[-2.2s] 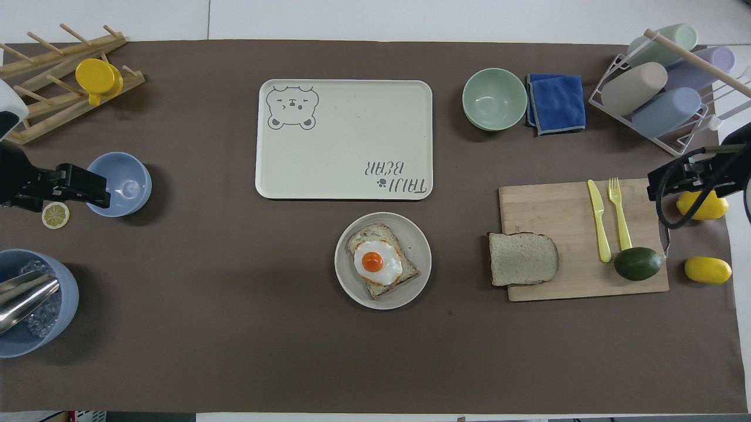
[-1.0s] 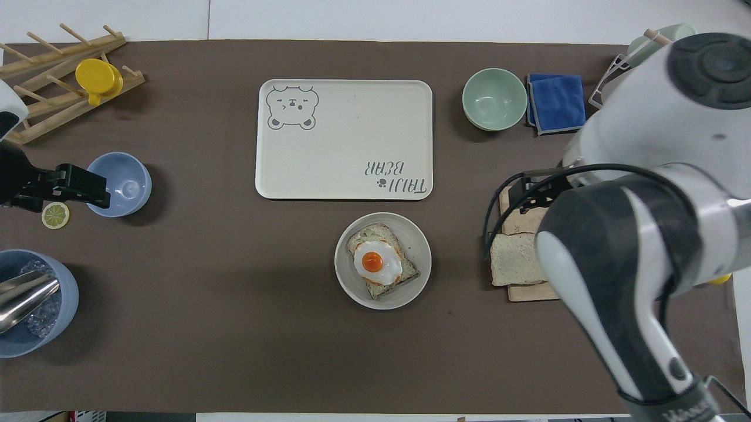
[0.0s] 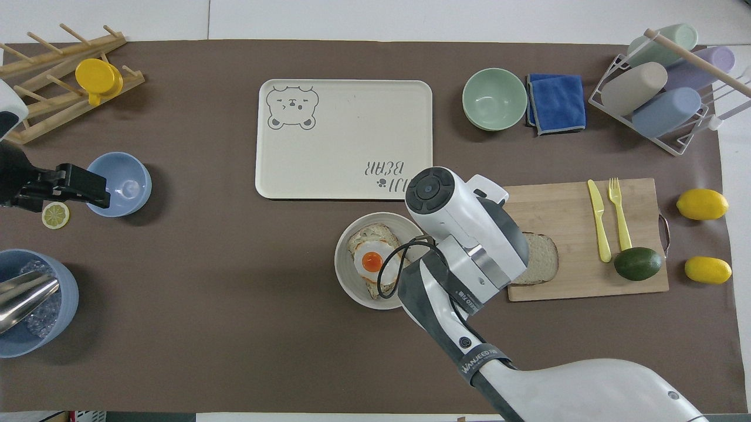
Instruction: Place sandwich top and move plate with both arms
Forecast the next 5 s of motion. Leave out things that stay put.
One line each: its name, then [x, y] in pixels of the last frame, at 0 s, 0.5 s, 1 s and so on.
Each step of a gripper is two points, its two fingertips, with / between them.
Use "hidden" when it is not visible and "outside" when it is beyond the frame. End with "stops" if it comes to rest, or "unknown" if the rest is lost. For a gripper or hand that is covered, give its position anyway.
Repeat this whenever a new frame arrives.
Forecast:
plain bread slice: [522, 259] [522, 259] [526, 257] [528, 257] hidden [404, 259] [390, 264] [381, 264] [381, 255] stops
robot's right gripper: [504, 248]/[461, 254] [526, 253]/[485, 259] [526, 259]/[490, 264] [512, 257]/[503, 258] [454, 255]/[449, 256] [397, 265]/[392, 266] [382, 270]/[377, 271] [370, 277]/[365, 278] [365, 258]/[354, 260] [399, 224]/[354, 227] [582, 193]/[525, 198]

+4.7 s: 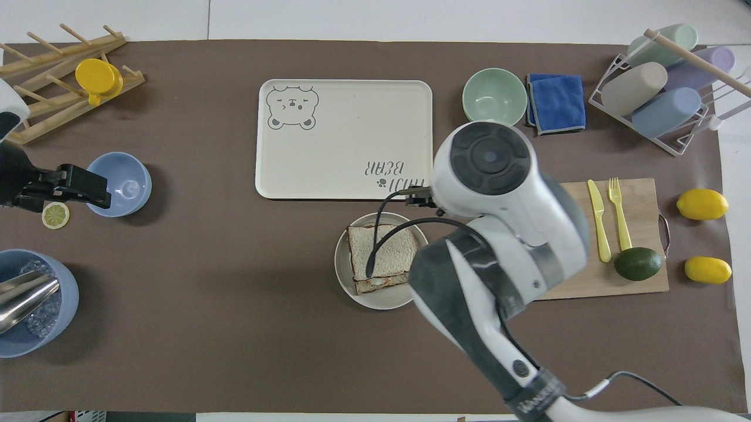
plain bread slice: [383, 251] [383, 251] [383, 251] [383, 251] [383, 251] [383, 251] [383, 251] [385, 251] [390, 253] [361, 180] [344, 135]
round white plate: [383, 260] [383, 260] [383, 260] [383, 260] [383, 260] [383, 260] [383, 260] [383, 261] [384, 264] [358, 195] [344, 149]
bread slice with fried egg: [381, 260] [381, 260] [381, 260] [381, 260] [381, 260] [381, 260] [381, 260] [382, 261] [383, 264] [355, 196] [341, 150]
robot's left gripper: [103, 199]/[39, 204] [105, 201]/[41, 205] [132, 201]/[72, 206] [247, 218]/[198, 224] [328, 266]/[286, 269] [346, 275]/[312, 279] [350, 273]/[325, 277] [344, 272]/[335, 273] [341, 270]/[340, 270] [310, 207]/[309, 208] [300, 163]/[299, 164]
robot's right gripper: [476, 198]/[425, 201] [636, 208]/[576, 214] [693, 209]/[632, 213] [712, 210]/[648, 212] stops

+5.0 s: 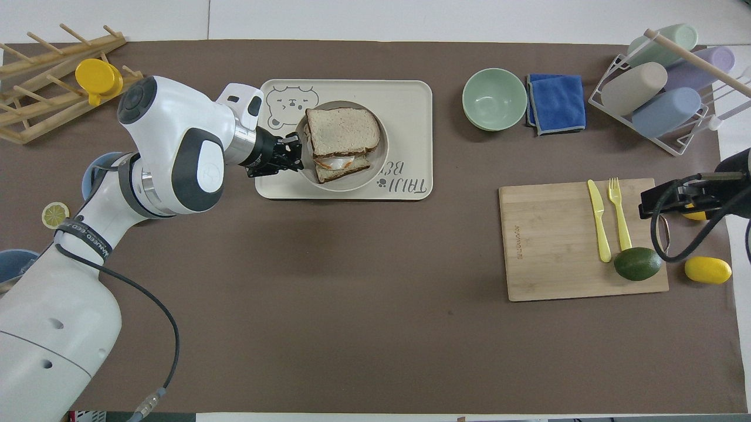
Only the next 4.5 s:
robot's left gripper: [299, 162]/[298, 163] [297, 155]/[296, 155] [303, 152]/[288, 159] [251, 136]/[213, 152] [178, 138]/[127, 152] [130, 196]/[67, 202] [127, 224]/[67, 229] [118, 218]/[56, 223] stops

